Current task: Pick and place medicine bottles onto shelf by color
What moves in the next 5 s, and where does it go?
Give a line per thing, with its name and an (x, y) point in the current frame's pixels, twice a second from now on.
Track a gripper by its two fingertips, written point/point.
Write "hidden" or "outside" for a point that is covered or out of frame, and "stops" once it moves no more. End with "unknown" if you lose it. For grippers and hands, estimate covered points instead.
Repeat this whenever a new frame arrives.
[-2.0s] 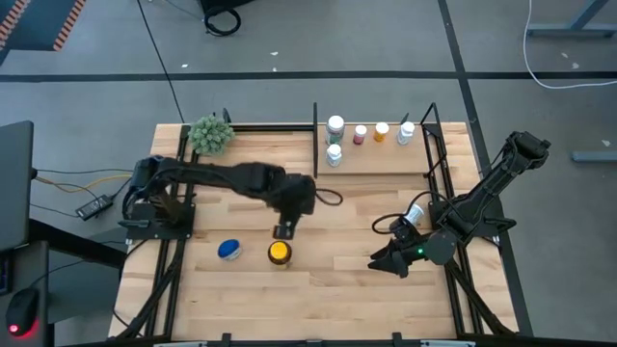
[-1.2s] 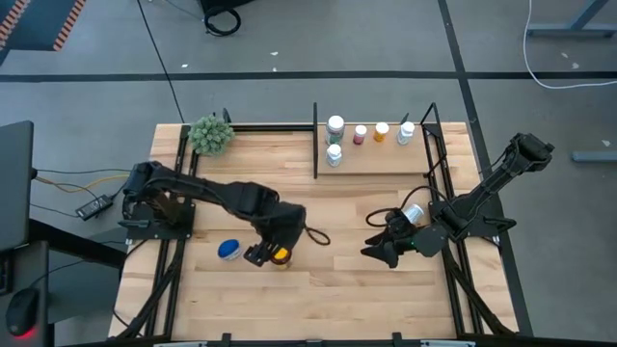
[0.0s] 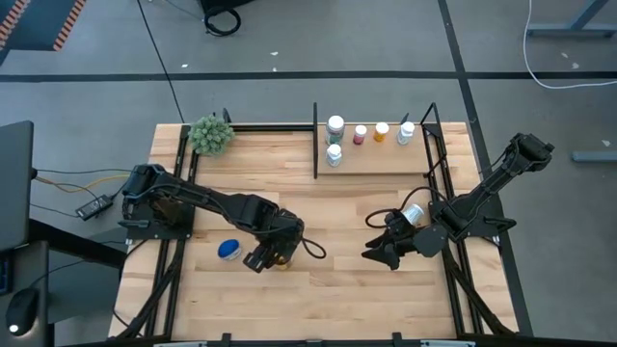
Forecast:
brown bottle with yellow cap: (281, 255) (299, 237) (317, 210) (333, 196) stops
robot's left gripper: (283, 245)/(275, 258) (301, 230)/(293, 243) (320, 202)/(313, 214) (338, 186)/(333, 199) (336, 185)/(331, 200) (332, 178)/(329, 197) (323, 166)/(324, 186) (316, 170)/(315, 186) (319, 175)/(319, 184) (282, 187)/(283, 193) (265, 183)/(267, 194)
robot's right gripper: (362, 254)/(366, 246) (362, 254)/(366, 248) (360, 254)/(364, 250) (360, 253)/(364, 250) (360, 251)/(364, 248) (357, 237)/(362, 230) (347, 209)/(355, 195) (343, 204)/(349, 189) (341, 215)/(347, 206) (338, 206)/(344, 192) (331, 202)/(338, 186)

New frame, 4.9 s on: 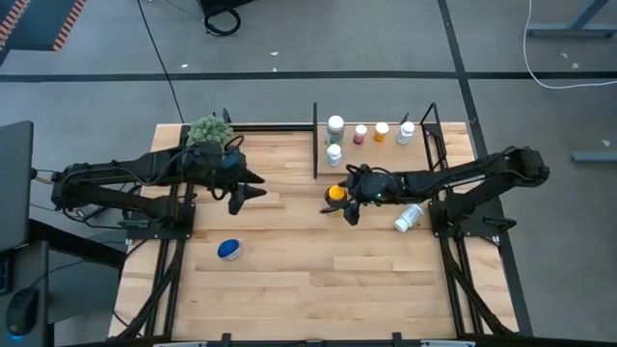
brown bottle with yellow cap: (335, 199) (337, 198) (337, 198) (349, 186) (360, 175) (365, 163) (363, 154) stops
robot's left gripper: (265, 183)/(267, 194) (264, 184)/(266, 195) (264, 184)/(266, 195) (264, 184)/(266, 195) (262, 186)/(264, 196) (262, 186)/(264, 196) (262, 187)/(264, 196) (262, 187)/(264, 197) (247, 197)/(250, 208) (220, 216)/(224, 229) (223, 219)/(229, 231)
robot's right gripper: (333, 202)/(340, 186) (336, 203)/(343, 188) (335, 199)/(343, 185) (336, 197)/(342, 186) (352, 181)/(361, 172) (364, 160)/(375, 153) (358, 151)/(369, 145) (361, 145)/(372, 139) (360, 147)/(374, 139) (359, 143)/(374, 133) (350, 173)/(361, 161)

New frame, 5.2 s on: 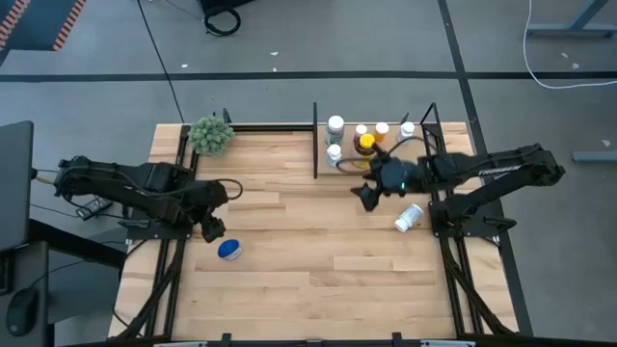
jar with blue lid: (229, 250) hidden (229, 250) (232, 249) (245, 238) (275, 222) (308, 215) (317, 216) stops
robot's left gripper: (215, 224)/(223, 236) (214, 232)/(226, 251) (225, 240)/(233, 262) (231, 250)/(234, 260) (246, 236)/(250, 246) (274, 215)/(278, 226) (311, 209)/(313, 221) (320, 209)/(321, 220) stops
robot's right gripper: (351, 189)/(363, 177) (354, 222)/(365, 210) (357, 233)/(367, 221) (360, 240)/(369, 228) (368, 257)/(376, 245) (373, 264)/(381, 253) (385, 274)/(394, 264) (387, 273)/(395, 265) (383, 267)/(392, 260) (378, 261)/(387, 255) (377, 262)/(386, 257)

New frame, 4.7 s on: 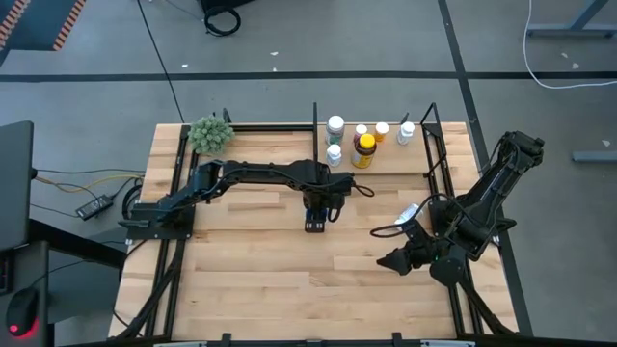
jar with blue lid: (318, 217) (319, 217) (319, 217) (319, 217) (319, 218) (319, 218) (319, 217) (329, 214) (352, 206) (373, 197) (384, 185)
robot's left gripper: (319, 208)/(319, 220) (322, 208)/(322, 220) (322, 207)/(321, 222) (313, 195)/(313, 213) (317, 181)/(317, 198) (287, 178)/(288, 192) (269, 178)/(272, 191) stops
robot's right gripper: (377, 262)/(387, 257) (377, 262)/(386, 257) (377, 262)/(386, 256) (370, 248)/(380, 240) (349, 233)/(359, 220) (322, 227)/(332, 211) (314, 225)/(325, 209) (316, 218)/(323, 209) (337, 212)/(347, 205) (366, 201)/(377, 197) (380, 187)/(390, 184)

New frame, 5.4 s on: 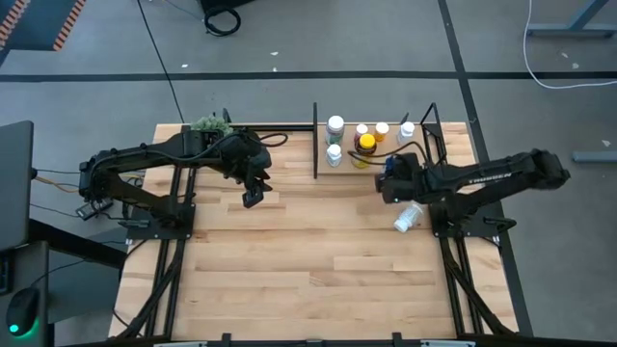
jar with blue lid: (390, 169) hidden hidden hidden hidden (390, 156) stops
robot's left gripper: (270, 179)/(272, 189) (269, 181)/(271, 191) (264, 183)/(267, 192) (265, 182)/(267, 192) (265, 182)/(268, 191) (270, 179)/(272, 189) (273, 177)/(275, 187) (273, 179)/(275, 189) (273, 186)/(275, 196) (269, 197)/(272, 207) (266, 208)/(268, 219)
robot's right gripper: (387, 169)/(399, 166) (388, 159)/(399, 157) (384, 156)/(395, 153) (386, 152)/(398, 151) (382, 158)/(396, 156) (396, 162)/(411, 159) (391, 187)/(404, 184) (404, 244)/(401, 228) (405, 235)/(400, 219) (408, 236)/(402, 219) (411, 234)/(406, 220)

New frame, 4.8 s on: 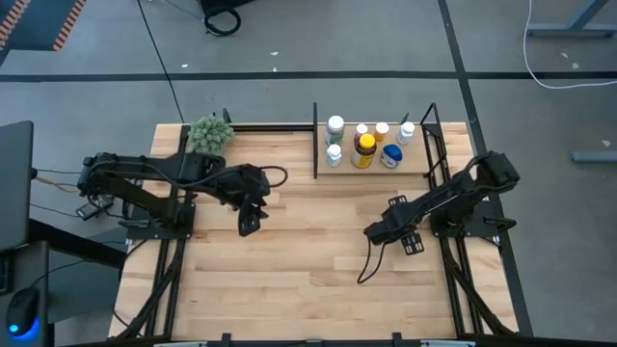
white medicine bottle: (409, 218) (412, 204) (417, 190) (422, 190) hidden hidden hidden hidden (422, 197) stops
robot's left gripper: (266, 205)/(268, 216) (266, 208)/(268, 219) (267, 205)/(268, 216) (269, 202)/(270, 214) (267, 201)/(266, 214) (266, 192)/(266, 204) (269, 186)/(270, 198) (304, 177)/(306, 188) (314, 184)/(316, 195) (310, 190)/(312, 200) (308, 191)/(310, 201)
robot's right gripper: (411, 235)/(406, 219) (405, 231)/(403, 223) (392, 214)/(395, 210) (408, 214)/(425, 215) (417, 202)/(434, 203) (415, 201)/(432, 201) (411, 214)/(428, 211) (395, 194)/(412, 189) (402, 198)/(417, 188) (427, 202)/(442, 194) (428, 191)/(442, 183)

